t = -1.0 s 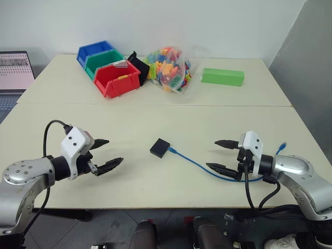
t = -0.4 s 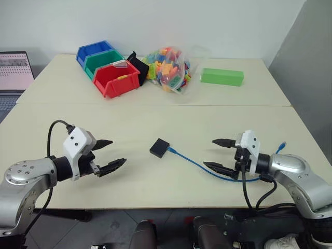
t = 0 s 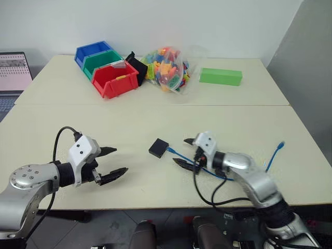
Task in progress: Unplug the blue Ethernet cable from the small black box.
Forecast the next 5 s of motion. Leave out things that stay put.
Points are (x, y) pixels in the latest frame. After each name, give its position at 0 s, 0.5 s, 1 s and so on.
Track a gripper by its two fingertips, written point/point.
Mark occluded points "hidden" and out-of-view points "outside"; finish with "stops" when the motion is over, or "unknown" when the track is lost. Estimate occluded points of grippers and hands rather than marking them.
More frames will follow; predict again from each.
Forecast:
small black box: (160, 148) (160, 148) (163, 148) (157, 152) (150, 151) (151, 151) (152, 153) (155, 158) stops
blue Ethernet cable: (230, 166) (230, 166) (232, 166) (229, 161) (224, 156) (224, 156) (226, 158) (228, 160) stops
left gripper: (117, 149)/(129, 169) (121, 152)/(131, 172) (125, 152)/(135, 170) (139, 146)/(146, 161) (151, 144)/(155, 155) (151, 147)/(153, 151) (153, 150)/(155, 154) (157, 154)/(158, 158) stops
right gripper: (184, 140)/(172, 158) (177, 145)/(170, 155) (176, 147)/(174, 150) (170, 144)/(169, 148) (163, 141)/(164, 146) (164, 140)/(164, 146) (166, 139)/(165, 150) (168, 141)/(167, 156) (166, 145)/(165, 157) (167, 148)/(166, 154) (168, 149)/(168, 154)

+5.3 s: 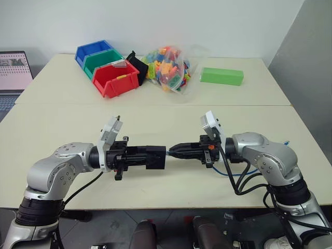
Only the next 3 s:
small black box: (156, 158) (149, 158) (143, 159) (145, 148) (122, 121) (114, 118) (112, 121)
blue Ethernet cable: (229, 161) (233, 163) (240, 154) (250, 147) (253, 148) stops
left gripper: (157, 154)/(158, 158) (151, 154)/(152, 158) (146, 154)/(147, 159) (146, 145)/(148, 149) (121, 117)/(126, 121) (110, 119)/(121, 123) (103, 130)/(122, 135)
right gripper: (169, 149)/(169, 154) (178, 147)/(177, 150) (195, 126)/(194, 129) (215, 108)/(213, 114) (191, 112)/(184, 125) (182, 118)/(174, 133) (180, 125)/(172, 140)

